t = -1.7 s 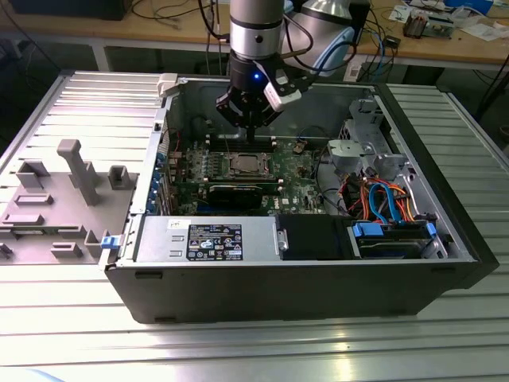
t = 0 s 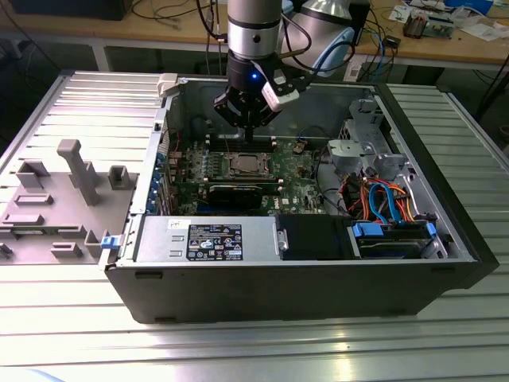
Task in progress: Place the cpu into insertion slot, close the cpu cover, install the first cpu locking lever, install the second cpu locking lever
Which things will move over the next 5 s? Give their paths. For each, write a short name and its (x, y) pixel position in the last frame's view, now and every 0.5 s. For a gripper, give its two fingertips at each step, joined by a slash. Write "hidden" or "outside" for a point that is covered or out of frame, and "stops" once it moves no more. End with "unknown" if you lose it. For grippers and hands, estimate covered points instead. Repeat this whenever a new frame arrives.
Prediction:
gripper: (248, 142)/(248, 142) (247, 141)/(247, 141) (243, 143)/(242, 143) (232, 145)/(231, 145) (227, 145)/(227, 145) (226, 145)/(226, 145) (225, 145)/(225, 145) (224, 145)/(223, 145) stops

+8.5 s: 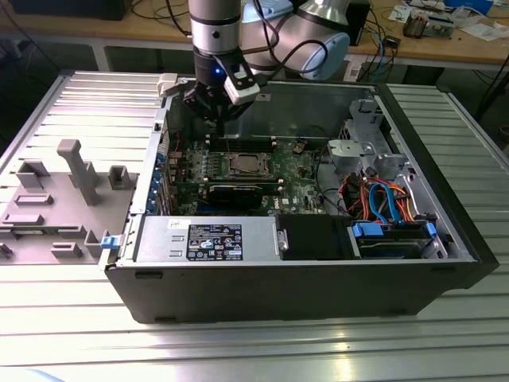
metal CPU locking lever: (227, 139) (230, 140) (233, 142) (235, 143) (238, 144) stops
gripper: (221, 136)/(221, 136) (224, 136)/(224, 136) (229, 136)/(228, 136) (230, 136)/(230, 136) (230, 136)/(230, 136) (231, 136)/(231, 136) (231, 136)/(231, 136) (232, 133)/(231, 133) (231, 135)/(231, 135) stops

